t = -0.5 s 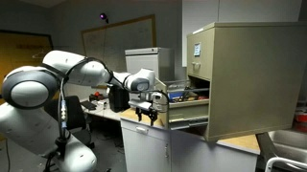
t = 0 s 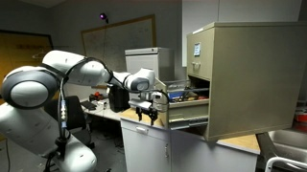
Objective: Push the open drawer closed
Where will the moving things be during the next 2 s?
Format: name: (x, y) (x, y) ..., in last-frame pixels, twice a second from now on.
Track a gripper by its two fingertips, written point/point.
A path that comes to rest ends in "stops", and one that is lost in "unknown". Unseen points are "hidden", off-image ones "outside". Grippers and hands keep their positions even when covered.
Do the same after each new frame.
beige filing cabinet drawer: (186, 105) (186, 105) (186, 105) (187, 105) (192, 105)
gripper: (153, 125)/(141, 121) (156, 122)/(145, 118) (156, 115)/(150, 113) (159, 103)/(159, 103) (168, 98)/(168, 99)

